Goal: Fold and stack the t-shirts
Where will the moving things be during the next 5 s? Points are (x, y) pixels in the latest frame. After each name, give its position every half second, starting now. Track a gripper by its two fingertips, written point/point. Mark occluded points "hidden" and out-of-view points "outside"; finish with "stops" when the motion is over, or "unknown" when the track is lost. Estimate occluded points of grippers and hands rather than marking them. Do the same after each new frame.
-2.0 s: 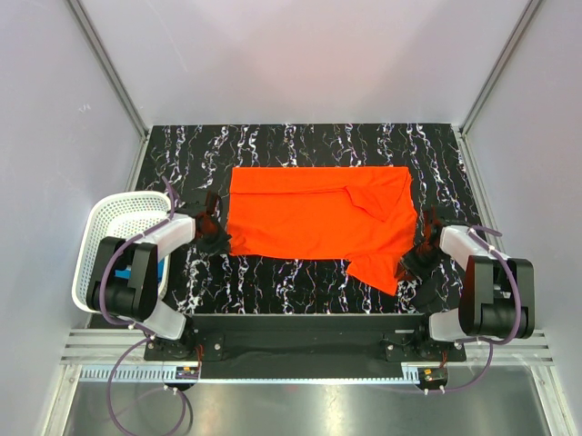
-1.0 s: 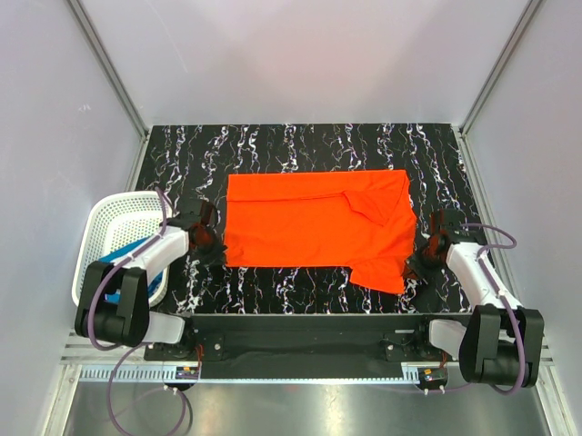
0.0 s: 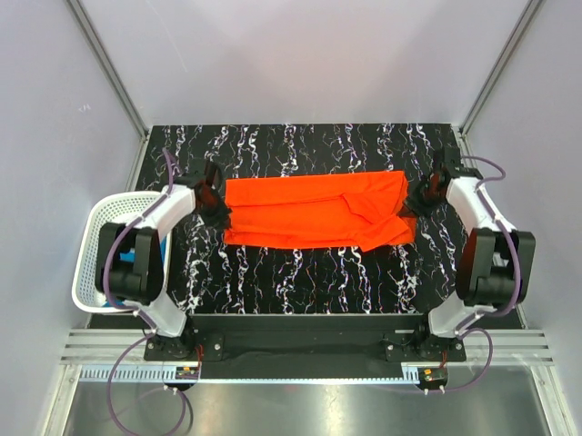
orange t-shirt: (319, 211) (318, 206) (318, 203) (316, 201) stops
robot's left gripper: (229, 226)/(229, 226) (227, 214)/(227, 214) (229, 209)/(229, 209) (226, 209)/(226, 209) (227, 209)/(227, 209) (227, 209)/(227, 209) (215, 197)/(225, 190) (239, 198)/(243, 196) (228, 209)/(232, 207) (237, 206)/(241, 204) (234, 223)/(237, 221)
robot's right gripper: (400, 214)/(400, 214) (395, 192)/(395, 192) (393, 184)/(393, 184) (390, 183)/(390, 183) (389, 182)/(389, 182) (387, 179)/(387, 179) (386, 178)/(388, 180) (386, 177)/(393, 184) (392, 190)/(404, 199) (400, 204)/(412, 212) (406, 211)/(409, 213)

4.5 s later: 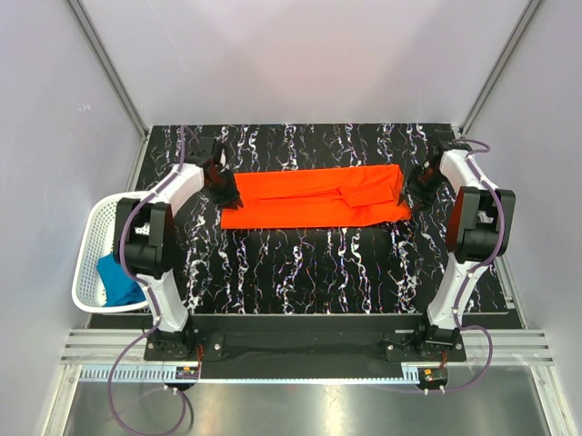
orange t-shirt: (316, 198) (316, 198) (316, 198) (316, 198) (316, 198) (316, 198) (316, 198) (317, 199) (320, 210) (326, 226) (327, 232)
robot's left gripper: (237, 207)/(241, 206) (233, 223)/(236, 221) (229, 227)/(233, 225) (235, 214)/(239, 213) (236, 220)/(241, 218) (236, 222)/(241, 220) (236, 224)/(241, 222) (233, 222)/(239, 221) (245, 252)/(251, 251) (299, 308)/(308, 309) (284, 253)/(307, 260)
robot's right gripper: (400, 205)/(412, 212) (406, 212)/(409, 214) (408, 212)/(418, 216) (376, 195)/(384, 199) (343, 206)/(343, 206) (339, 201)/(339, 201) (338, 200)/(338, 200) (342, 180)/(359, 187) (375, 200)/(396, 213) (375, 191)/(399, 205) (364, 182)/(388, 195)

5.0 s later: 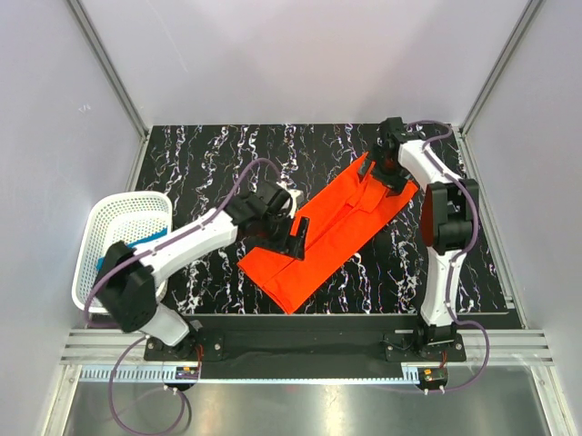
robot's left gripper: (280, 252)/(304, 259) (270, 268)/(294, 277) (314, 276)/(334, 277) (312, 268)/(332, 269) (281, 273)/(300, 273) (276, 279)/(293, 278) (280, 284)/(298, 280) (285, 287)/(299, 283) (290, 289)/(298, 286) (287, 289)/(289, 288) (283, 294)/(284, 294)
robot's right gripper: (363, 183)/(387, 195) (353, 182)/(377, 191) (329, 166)/(353, 169) (323, 163)/(347, 166) (349, 169)/(376, 175) (352, 270)/(367, 280) (353, 281)/(366, 291) (357, 281)/(368, 290) (353, 285)/(365, 294) (352, 282)/(367, 293) (343, 217)/(365, 226)

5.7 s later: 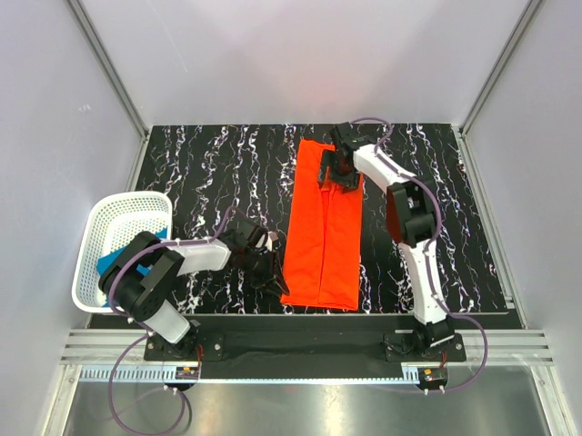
orange t-shirt: (325, 225) (320, 222) (316, 217) (316, 217) (316, 217) (316, 217) (316, 217) (317, 212) (319, 183) (320, 171) (321, 170)
robot's left gripper: (284, 295)/(289, 293) (281, 289)/(283, 288) (270, 288)/(278, 284) (269, 287)/(281, 283) (273, 287)/(282, 283) (274, 287)/(281, 284) (276, 287)/(277, 286) (282, 275)/(282, 275) (292, 218)/(292, 218) (291, 181)/(291, 181) (290, 178)/(290, 178)
robot's right gripper: (322, 187)/(344, 191) (309, 174)/(330, 180) (327, 176)/(354, 182) (346, 269)/(364, 277) (342, 280)/(357, 290) (340, 283)/(351, 290) (346, 290)/(346, 290) (345, 282)/(345, 282) (345, 223)/(345, 223) (348, 187)/(348, 187) (350, 176)/(350, 176)

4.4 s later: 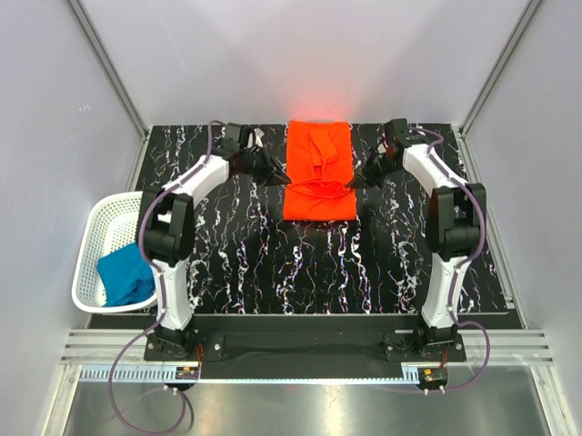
robot's left gripper: (291, 182)/(291, 182) (290, 179)/(290, 179) (294, 172)/(294, 172) (290, 172)/(294, 165) (274, 162)/(282, 152) (309, 180)/(315, 175) (303, 187)/(307, 182) (297, 189)/(302, 183) (304, 211)/(310, 207) (295, 225)/(301, 221) (286, 176)/(297, 170)
robot's right gripper: (349, 188)/(349, 188) (350, 179)/(350, 179) (348, 172)/(348, 172) (350, 166)/(354, 173) (365, 155)/(373, 167) (362, 169)/(366, 174) (347, 201)/(350, 204) (350, 203)/(353, 206) (350, 189)/(354, 194) (360, 166)/(365, 174) (360, 166)/(367, 175)

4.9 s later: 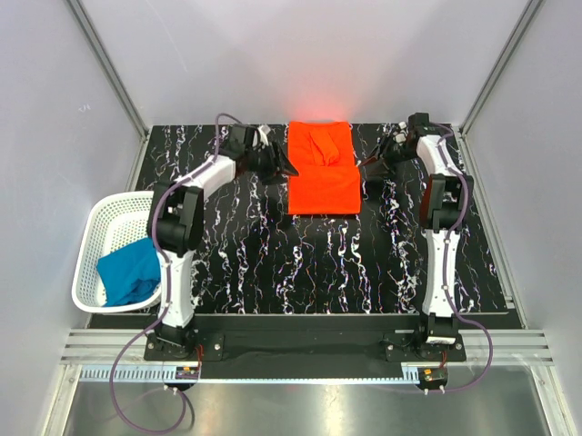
robot's left gripper: (287, 181)/(298, 174) (287, 178)/(296, 172) (289, 174)/(292, 171) (278, 170)/(284, 165) (274, 180)/(279, 176) (284, 205)/(286, 203) (282, 217)/(283, 216) (293, 206)/(295, 204) (300, 213)/(301, 212) (295, 216)/(296, 215) (284, 204)/(294, 197)
robot's right gripper: (361, 166)/(368, 175) (357, 165)/(364, 173) (356, 171)/(358, 174) (352, 163)/(357, 169) (356, 163)/(362, 170) (306, 178)/(308, 179) (315, 216)/(316, 217) (327, 216)/(329, 218) (328, 216)/(330, 218) (345, 217)/(347, 219) (350, 196)/(360, 205)

